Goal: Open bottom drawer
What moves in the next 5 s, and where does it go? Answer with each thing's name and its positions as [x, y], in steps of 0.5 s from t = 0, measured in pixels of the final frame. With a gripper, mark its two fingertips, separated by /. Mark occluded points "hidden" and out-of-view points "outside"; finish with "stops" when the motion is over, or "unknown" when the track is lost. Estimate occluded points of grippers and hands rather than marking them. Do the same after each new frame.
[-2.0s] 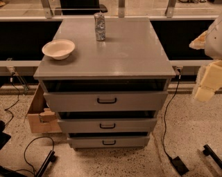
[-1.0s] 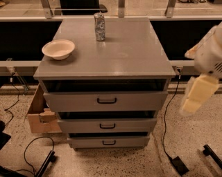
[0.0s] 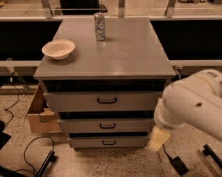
robot gripper with yellow fingers: [152, 150]/[149, 146] [151, 156]/[148, 151] [149, 161]/[147, 156] [148, 166]/[147, 161] [149, 169]/[147, 165] [148, 169]/[147, 165] [143, 169]/[141, 165] [138, 170]/[136, 165] [134, 169]/[133, 165] [131, 167]/[130, 163] [130, 162]/[129, 158]

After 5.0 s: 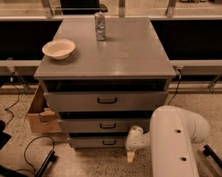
grey drawer with black handle: [109, 141] [109, 141] [109, 142] [109, 145] [109, 148] [109, 143] [109, 142] [109, 142] [109, 142] [109, 146] [109, 148]
robot gripper with yellow fingers: [130, 162]/[129, 158] [129, 158]/[129, 154] [128, 154]/[128, 150] [130, 154]/[129, 150] [130, 156]/[129, 153] [130, 162]/[129, 159] [129, 165]/[129, 161] [129, 161]/[129, 157] [128, 156]/[128, 151] [131, 154]/[130, 150] [131, 157]/[130, 153]

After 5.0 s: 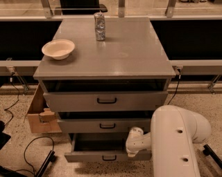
robot gripper with yellow fingers: [131, 157]/[130, 153] [133, 157]/[132, 154] [133, 159]/[133, 156] [134, 163]/[133, 160] [134, 164]/[134, 160] [134, 166]/[134, 162] [134, 166]/[134, 162] [134, 170]/[133, 166] [133, 174]/[133, 171] [133, 176]/[132, 175] [134, 176]/[133, 176]

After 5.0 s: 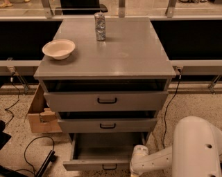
grey drawer with black handle: [109, 152] [109, 154] [109, 155] stops
robot gripper with yellow fingers: [134, 176]/[133, 176] [136, 176]/[135, 176] [136, 176]/[135, 176] [134, 176]/[133, 176] [133, 176]/[131, 176] [131, 176]/[130, 176] stops

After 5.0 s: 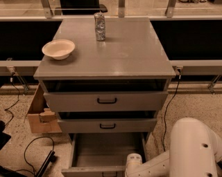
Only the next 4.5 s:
grey drawer with black handle: [109, 157] [109, 161] stops

